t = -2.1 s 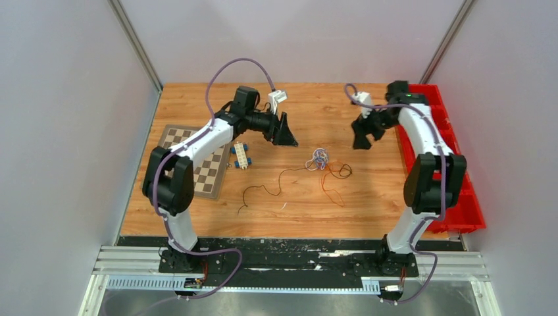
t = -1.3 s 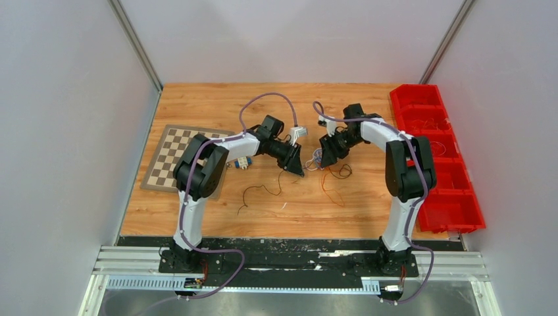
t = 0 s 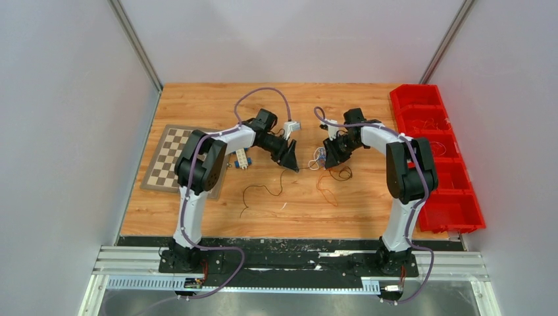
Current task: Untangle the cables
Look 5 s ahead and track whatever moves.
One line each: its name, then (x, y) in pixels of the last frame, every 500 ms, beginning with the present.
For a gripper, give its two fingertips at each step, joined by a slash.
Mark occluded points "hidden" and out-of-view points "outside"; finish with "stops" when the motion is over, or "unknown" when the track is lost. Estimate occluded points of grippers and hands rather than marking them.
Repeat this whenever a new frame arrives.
brown cable: (290, 179) (290, 182) (294, 109) (271, 86) (270, 77) (271, 94) (273, 111) (275, 125) (277, 130) (279, 136) (283, 140)
white cable: (317, 159) (317, 160) (314, 159) (312, 152) (323, 147) (318, 152) (314, 156) (310, 160) stops
blue cable: (322, 157) (321, 158) (318, 156) (317, 147) (325, 144) (321, 149) (317, 154) (313, 159) stops
orange cable: (330, 182) (330, 182) (325, 163) (326, 141) (333, 137) (334, 151) (336, 164) (337, 176) stops
robot's left gripper: (294, 167)/(299, 171) (297, 163)/(297, 163) (281, 73)/(281, 73) (255, 23)/(255, 23) (222, 6)/(222, 6) outside (194, 19)/(194, 19) (266, 81)/(266, 81) (285, 90)/(285, 90) stops
robot's right gripper: (326, 167)/(328, 166) (328, 167)/(330, 165) (328, 168)/(331, 166) (331, 168)/(331, 167) (360, 161)/(360, 161) (367, 161)/(368, 161) (347, 170)/(359, 164) (314, 128)/(321, 106) (283, 128)/(288, 107) (285, 127)/(292, 104) (282, 120)/(290, 96)

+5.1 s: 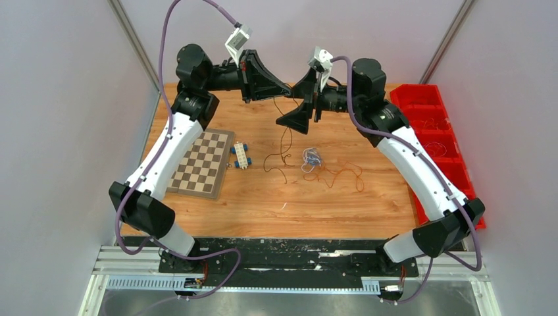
brown cable: (284, 141) (289, 125) (293, 117) (289, 118) (285, 115) (286, 119) (287, 117) (287, 115) (288, 110) (288, 103) (285, 116)
robot's left gripper: (291, 90)/(291, 90) (279, 80)/(279, 80) (259, 108)/(259, 108) (286, 129)/(287, 132) (245, 104)/(252, 122) (278, 106)/(282, 128) (292, 135)/(293, 138) (283, 116)/(283, 116) (286, 101)/(286, 101) (282, 109)/(282, 109) (283, 123)/(283, 123)
robot's right gripper: (277, 119)/(285, 95) (284, 118)/(284, 117) (289, 98)/(289, 98) (280, 87)/(280, 87) (281, 90)/(281, 89) (277, 96)/(277, 95) (274, 88)/(274, 88) (300, 108)/(300, 108) (299, 120)/(305, 111) (317, 93)/(331, 66) (297, 110)/(308, 80)

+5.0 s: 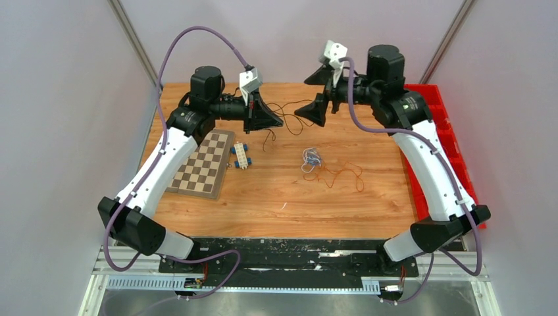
brown cable: (284, 117) (280, 113) (280, 110) (289, 105) (341, 86) (399, 71) (415, 86) hidden hidden hidden hidden
robot's left gripper: (283, 123)/(283, 123) (288, 117)/(288, 117) (292, 110)/(292, 110) (285, 103)/(286, 108) (258, 110)/(266, 127) (263, 117)/(271, 128) (266, 123)/(274, 129) (266, 124)/(274, 129) (265, 124)/(274, 129) (264, 127)/(273, 132) (266, 142)/(274, 146)
robot's right gripper: (295, 112)/(305, 82) (276, 140)/(280, 113) (272, 131)/(278, 117) (285, 116)/(285, 115) (341, 96)/(342, 96) (418, 84)/(419, 84) (426, 93)/(427, 93) (431, 98)/(432, 97) (427, 105)/(437, 89) (423, 99)/(439, 77) (339, 144)/(348, 131)

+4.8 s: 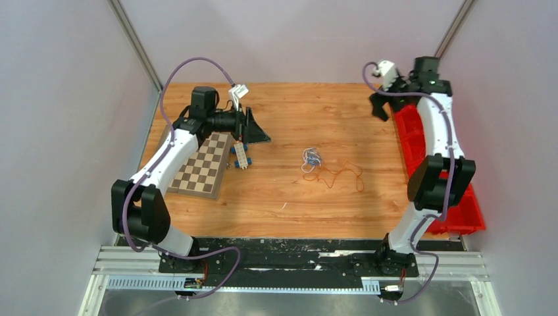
white cable: (310, 160) (310, 160) (310, 160) (307, 161) (296, 163) (279, 155) (268, 129) (232, 92) (186, 68) (185, 72) (235, 102)
blue cable: (313, 159) (313, 159) (312, 159) (310, 159) (307, 160) (306, 157) (318, 150) (316, 141) (318, 143) (323, 146) (330, 142)
orange cable: (337, 176) (337, 176) (337, 176) (337, 176) (337, 176) (339, 174) (342, 168) (345, 166) (344, 165) (341, 167) (337, 169)
robot's left gripper: (262, 133)/(270, 138) (294, 160)/(299, 161) (300, 169)/(305, 169) (304, 166)/(305, 166) (284, 159)/(284, 159) (250, 136)/(250, 136) (235, 106)/(235, 106) (168, 38)/(168, 38) outside outside (221, 57)/(221, 57)
robot's right gripper: (373, 114)/(388, 97) (328, 174)/(338, 167) (316, 167)/(326, 161) (310, 160)/(316, 157) (308, 158)/(309, 158) (332, 155)/(333, 155) (343, 155)/(343, 155) (347, 153)/(347, 153) (352, 153)/(352, 152) (353, 154)/(354, 154) (337, 138)/(351, 122)

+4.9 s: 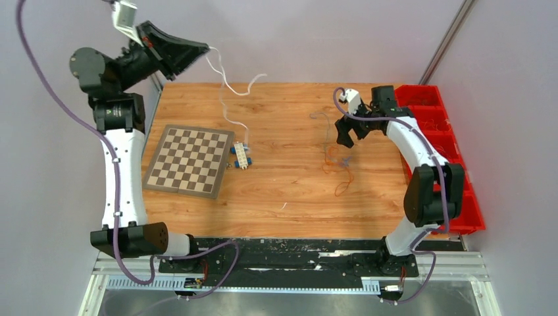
white cable: (230, 96) (271, 145) (267, 185) (259, 197) (254, 202) (260, 201) (327, 113) (396, 125) (447, 149) (454, 183) (443, 207)
robot's left gripper: (207, 45)/(207, 45) (268, 107)/(268, 107) (273, 175)/(273, 175) (234, 149)/(244, 152) (209, 138)/(221, 137) (208, 136)/(220, 136) (221, 133)/(232, 136) (230, 122)/(241, 126) (243, 129)/(254, 137) (244, 137)/(255, 144) (246, 136)/(256, 143)
robot's right gripper: (337, 142)/(351, 127) (337, 150)/(351, 135) (325, 156)/(337, 140) (287, 188)/(293, 169) (261, 202)/(270, 183) (271, 192)/(271, 191) (327, 105)/(328, 104) (418, 79)/(419, 79) (472, 134)/(473, 134) (481, 169)/(482, 169) (477, 199)/(478, 198)

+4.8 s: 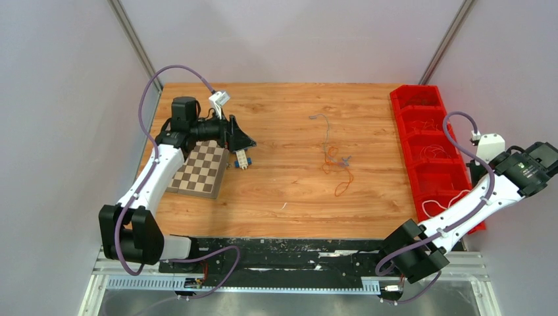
white cable: (445, 205) (440, 212) (444, 216) hidden hidden (446, 216) (446, 216) (446, 216) hidden hidden (446, 216)
blue cable: (330, 142) (330, 142) (330, 142) (330, 142) (330, 142) (330, 142) (319, 137) (290, 112) (297, 91) (296, 133) (285, 153)
orange cable: (337, 169) (337, 169) (337, 169) (337, 169) (337, 169) (337, 169) (330, 165) (291, 149) (274, 164) (260, 167) (269, 171)
robot's left gripper: (246, 136)/(256, 143) (245, 135)/(255, 143) (244, 136)/(255, 144) (248, 134)/(258, 140) (293, 141)/(301, 142) (295, 138)/(304, 136) (285, 141)/(294, 147) (291, 111)/(301, 129) (276, 153)/(282, 158) (265, 156)/(265, 156) (283, 160)/(283, 160)
robot's right gripper: (476, 193)/(477, 193) (471, 206)/(471, 206) (456, 204)/(471, 203) (381, 163)/(400, 155) (338, 151)/(350, 147) (322, 138)/(329, 137) (316, 126)/(316, 126) (292, 103)/(292, 103) (306, 60)/(306, 59) (328, 115)/(328, 115) (299, 150)/(300, 148)

